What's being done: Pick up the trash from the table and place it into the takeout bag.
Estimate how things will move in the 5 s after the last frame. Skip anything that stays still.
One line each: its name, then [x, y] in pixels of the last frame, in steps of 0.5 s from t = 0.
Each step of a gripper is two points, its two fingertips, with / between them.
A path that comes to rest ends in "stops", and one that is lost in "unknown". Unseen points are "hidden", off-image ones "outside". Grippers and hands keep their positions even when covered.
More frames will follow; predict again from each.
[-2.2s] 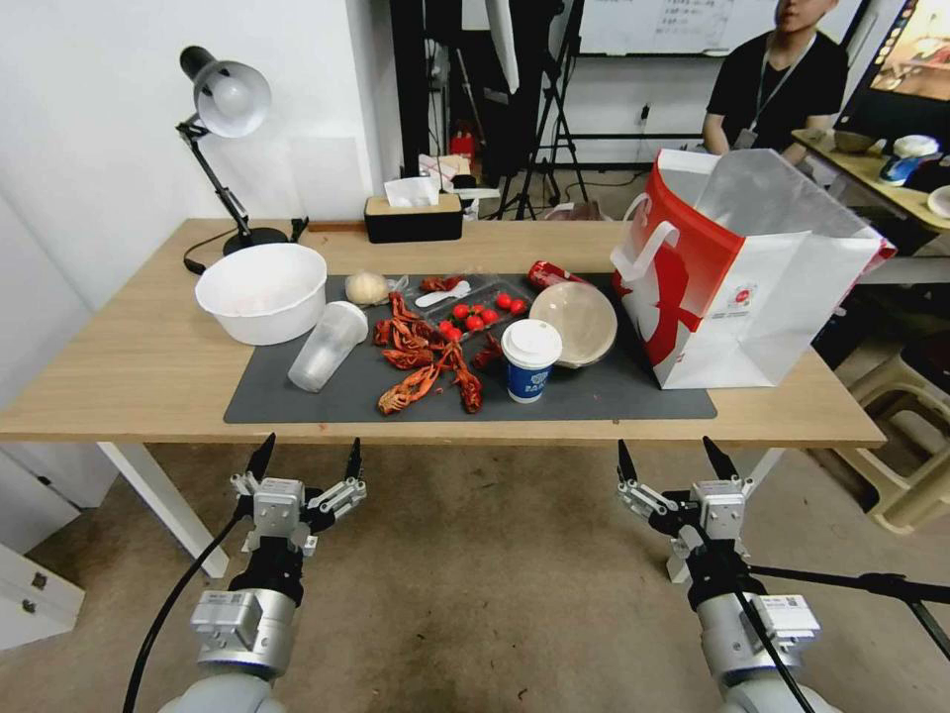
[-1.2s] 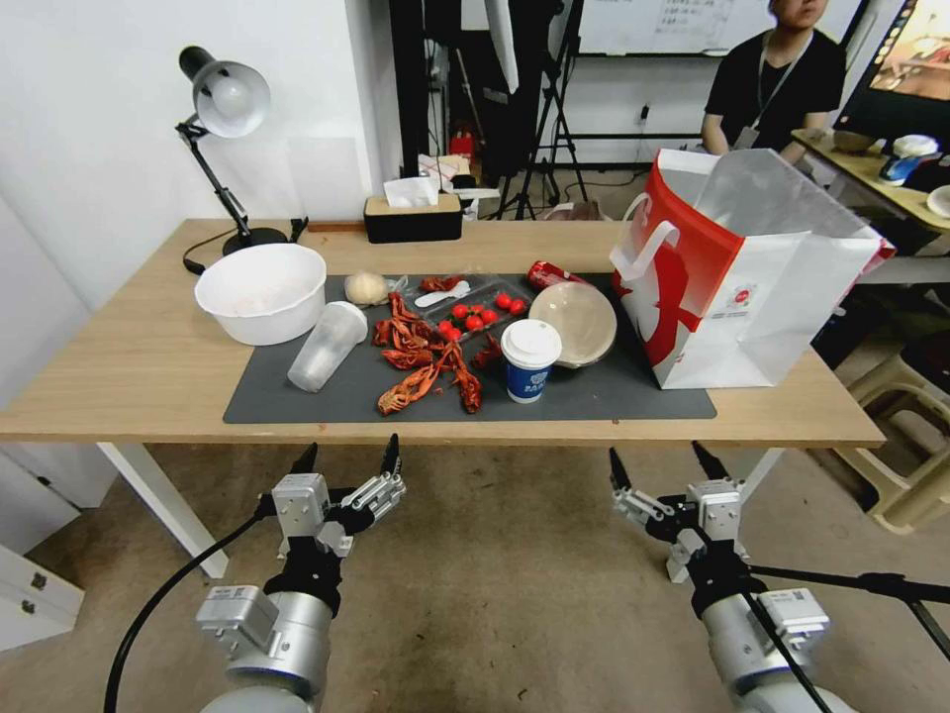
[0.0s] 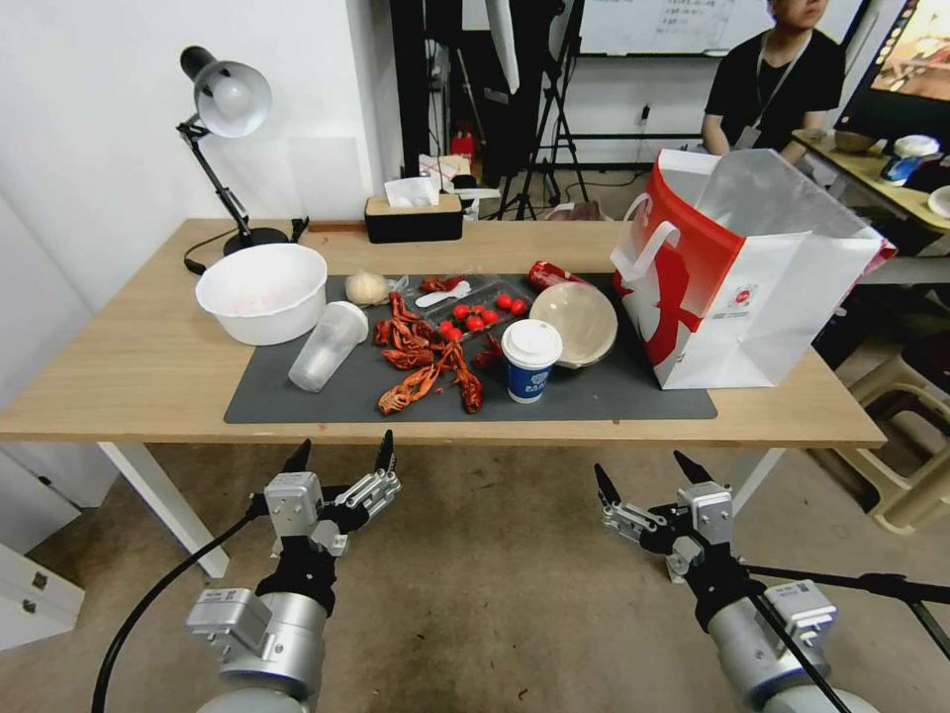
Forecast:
blue paper cup with white lid: [530, 361] [530, 361] [530, 361] [530, 361] [530, 361] [530, 361] [529, 361] [528, 353] [566, 303] [657, 209] [748, 116]
robot's right gripper: [672, 454]/[597, 468] [672, 452]/[597, 466] [662, 424]/[590, 438] [642, 371]/[576, 393] [589, 356]/[530, 385] [567, 345]/[512, 375] [552, 342]/[500, 373] [533, 349]/[501, 368] [554, 300]/[540, 307] [630, 170]/[629, 170] [732, 118]/[732, 118]

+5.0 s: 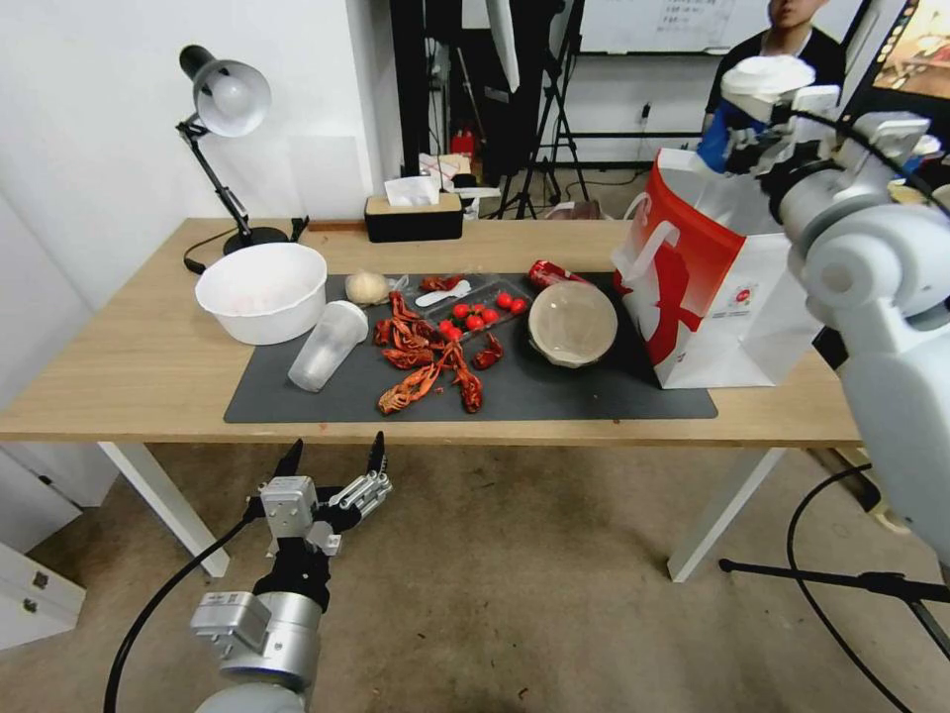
blue paper cup with white lid: [748, 116] [766, 166] [750, 192] hidden hidden hidden hidden hidden hidden hidden hidden
robot's right gripper: [732, 118]/[732, 118] [765, 168]/[764, 168] [758, 190]/[733, 177] [772, 204]/[716, 173] [763, 178]/[703, 148] [707, 135]/[634, 155] [679, 248]/[608, 280] [672, 351]/[601, 376] [675, 405]/[604, 419] [674, 423]/[604, 434] [666, 407]/[598, 415]

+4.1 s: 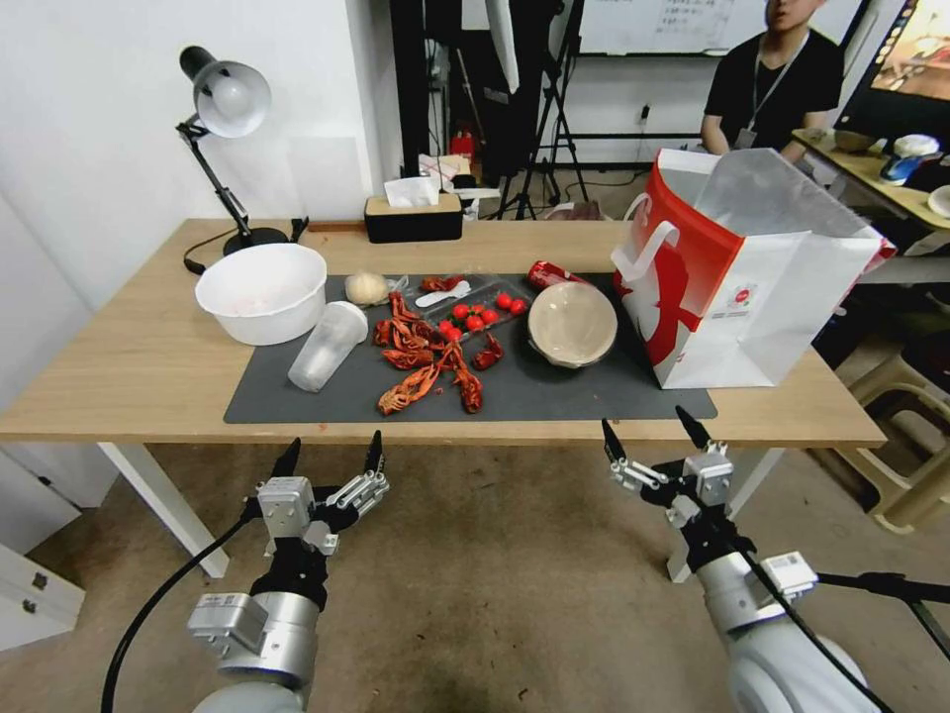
beige bowl: [572, 324] [572, 324] [572, 324] [572, 324] [571, 322] [568, 318] [566, 314] [574, 294] [613, 267] [591, 233] [589, 195]
robot's right gripper: [673, 414]/[603, 427] [674, 423]/[604, 434] [660, 398]/[595, 403] [635, 386]/[585, 369] [603, 373]/[571, 336] [578, 359]/[563, 330] [580, 349]/[577, 345] [598, 333]/[598, 333] [626, 328]/[626, 328] [638, 294]/[638, 294] [625, 255]/[625, 255]

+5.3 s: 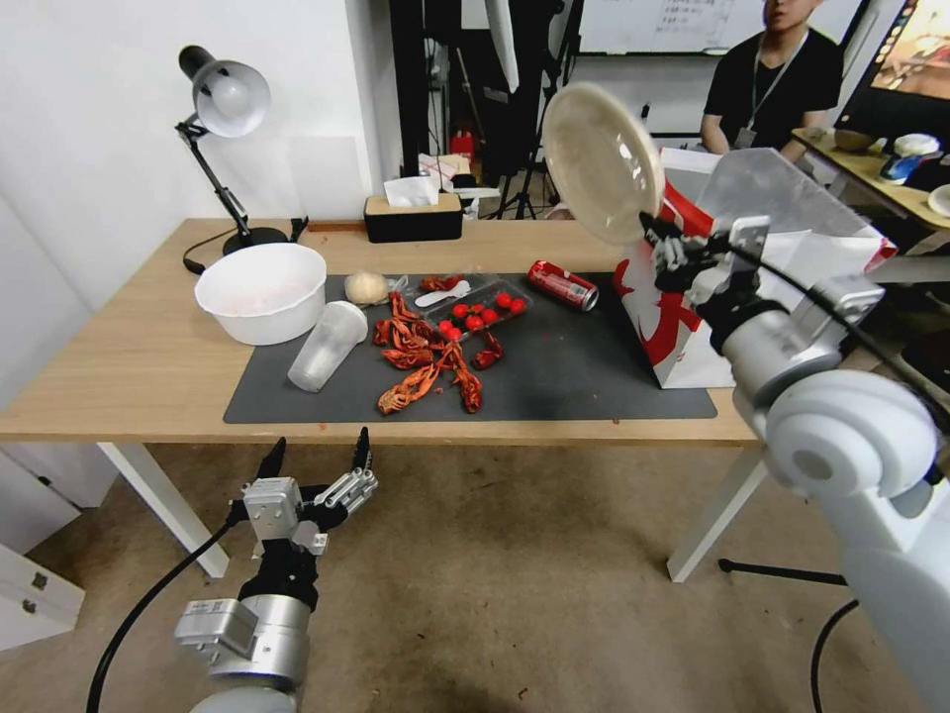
beige bowl: [603, 163] [655, 105] hidden hidden hidden hidden hidden hidden hidden hidden hidden
robot's right gripper: [647, 216]/[647, 216] [708, 157]/[708, 157] [801, 167]/[800, 167] [803, 191]/[765, 189] [819, 193]/[734, 189] [798, 178]/[710, 175] [735, 253]/[650, 268] [722, 378]/[643, 384] [698, 417]/[624, 419] [690, 440]/[617, 441] [679, 429]/[607, 432]

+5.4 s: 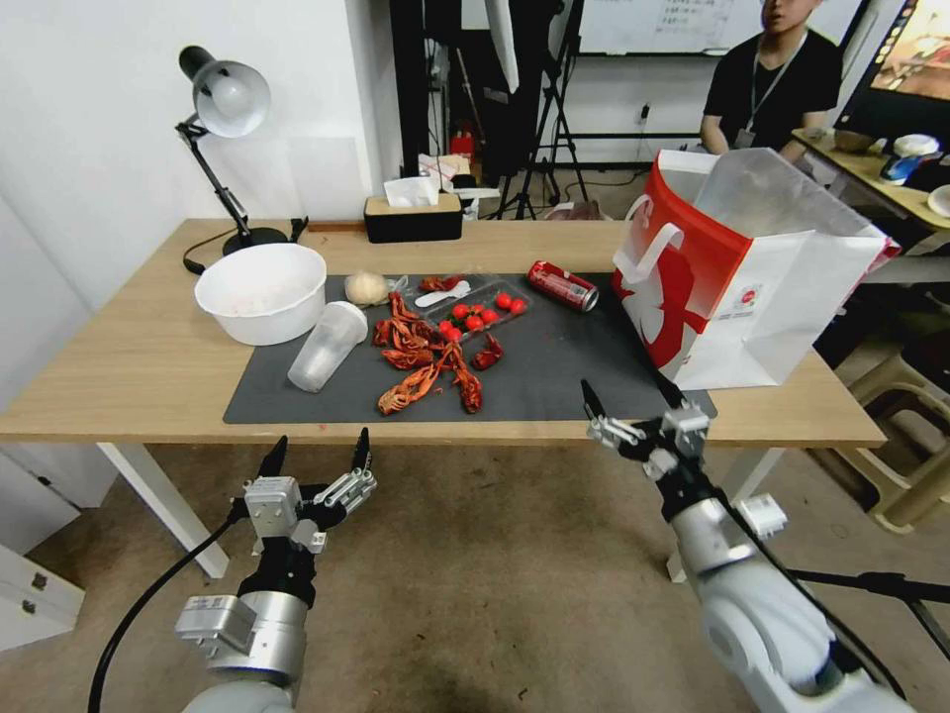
robot's right gripper: [649, 368]/[583, 380] [609, 311]/[548, 329] [592, 281]/[534, 298] [586, 261]/[529, 276] [582, 252]/[527, 267] [575, 251]/[522, 268] [579, 242]/[528, 260] [587, 251]/[538, 270] [589, 252]/[542, 271] [589, 259]/[545, 280] [588, 268]/[547, 292]

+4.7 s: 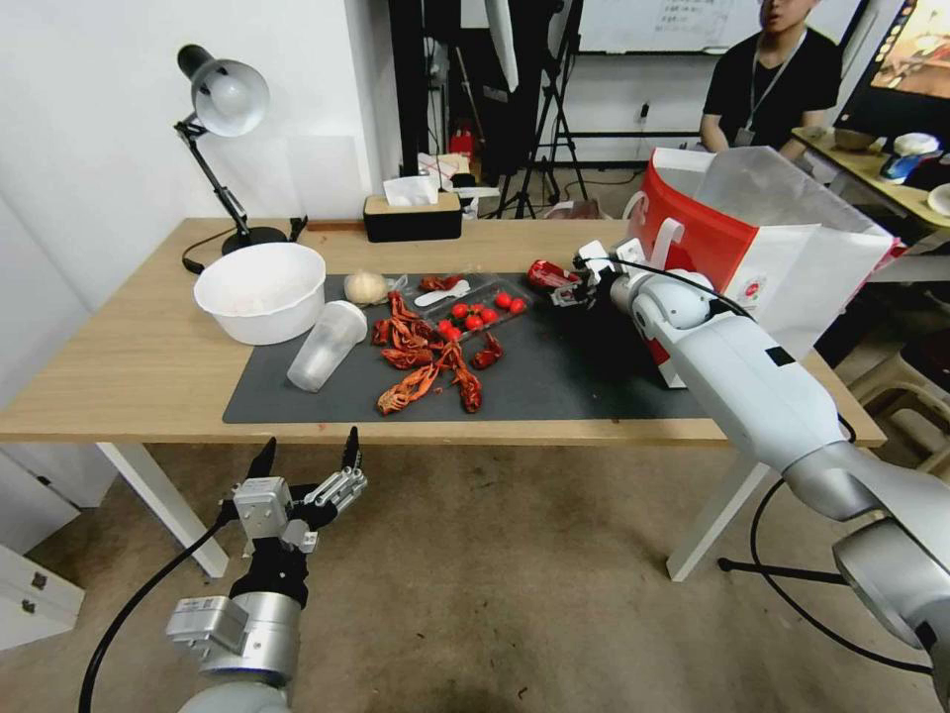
red soda can: [563, 285] [563, 285] [563, 285] [563, 285] [562, 278] [567, 260] [581, 234] [595, 209] hidden hidden hidden
robot's right gripper: [587, 263]/[545, 287] [590, 272]/[549, 295] [588, 275]/[548, 298] [578, 281]/[548, 298] [570, 288]/[553, 297] [569, 255]/[550, 264] [562, 260]/[541, 269] [604, 224]/[577, 234] [766, 107]/[731, 110] [787, 152]/[744, 151] [790, 161]/[715, 159]

